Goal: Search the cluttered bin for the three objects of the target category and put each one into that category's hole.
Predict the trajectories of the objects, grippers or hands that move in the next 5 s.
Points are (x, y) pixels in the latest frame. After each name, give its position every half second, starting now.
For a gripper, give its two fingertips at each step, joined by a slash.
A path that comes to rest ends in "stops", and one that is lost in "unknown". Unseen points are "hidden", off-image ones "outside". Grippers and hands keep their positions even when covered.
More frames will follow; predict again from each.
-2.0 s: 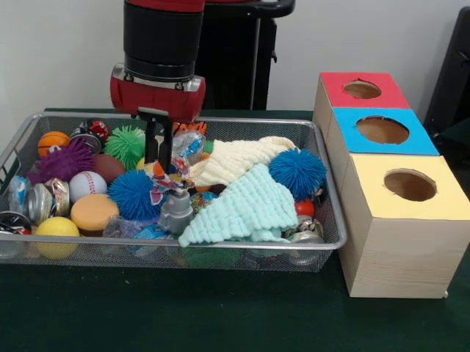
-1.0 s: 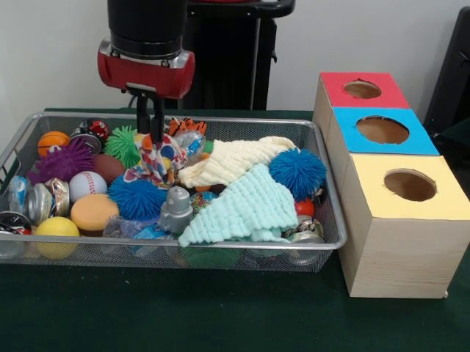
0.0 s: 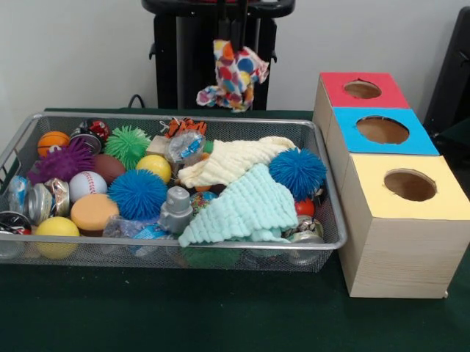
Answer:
crumpled polka-dot cloth: (234, 77) (279, 40) (338, 46) (355, 85) (355, 130) (379, 163) (409, 168) (432, 145) (441, 142) (436, 148) (424, 148)
gripper: (225, 47)/(225, 47) (275, 8)/(275, 8) (334, 14)/(334, 14) (350, 51)/(350, 51) (349, 104)/(349, 104) (376, 138)/(376, 138) (409, 142)/(409, 142) (436, 114)/(436, 114) (444, 111)/(444, 111) (437, 119)/(437, 119) (426, 120)/(426, 120)

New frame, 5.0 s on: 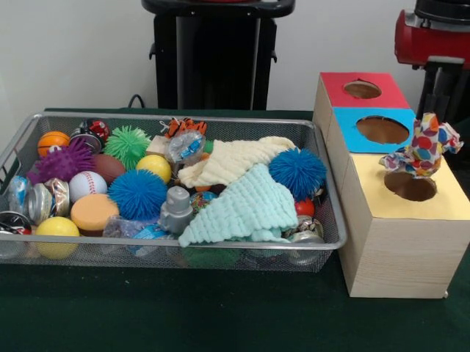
crumpled polka-dot cloth: (424, 148) (417, 161) (405, 172) (394, 178) (395, 182) (408, 184) (408, 187) (412, 191) stops
gripper: (426, 120)/(426, 120) (419, 134)/(419, 134) (404, 152)/(404, 152) (390, 164)/(390, 164) (395, 173)/(395, 173) (410, 172)/(410, 172) (408, 181)/(400, 179) (417, 188)/(387, 183) (415, 186)/(385, 180) (398, 142)/(366, 135) (386, 120)/(347, 111)

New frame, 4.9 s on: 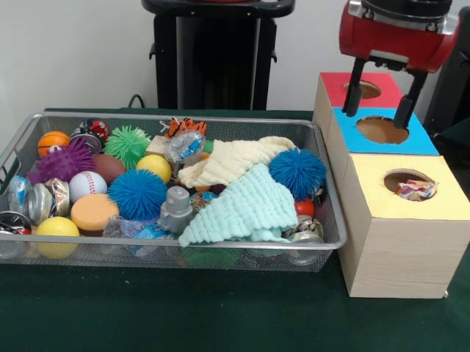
gripper: (387, 121)/(350, 113) (388, 119)/(360, 113) (393, 128)/(393, 128) (403, 156)/(403, 156) (399, 192)/(399, 192) (384, 212)/(384, 212) (396, 214)/(396, 214) (415, 211)/(415, 211) (419, 208)/(419, 208) (417, 192)/(417, 192) (395, 174)/(395, 174)

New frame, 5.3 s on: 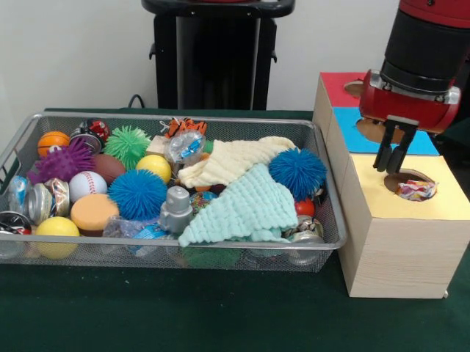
gripper: (383, 169)/(383, 169) (368, 176)/(368, 176) (370, 175)/(370, 175) (376, 173)/(376, 173) (390, 170)/(390, 170) (389, 169)/(389, 169) (387, 169)/(387, 169) (389, 169)/(389, 169) (392, 169)/(392, 169) (407, 172)/(407, 172) (422, 200)/(422, 200)

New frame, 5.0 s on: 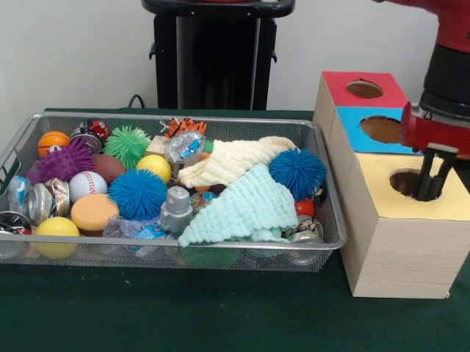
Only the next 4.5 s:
gripper: (421, 200)/(421, 200) (409, 219)/(409, 219) (409, 220)/(409, 220) (413, 211)/(413, 211) (420, 172)/(420, 172) (425, 119)/(425, 119) (368, 85)/(368, 85) (218, 61)/(218, 61) (198, 53)/(162, 42) (225, 65)/(186, 54)

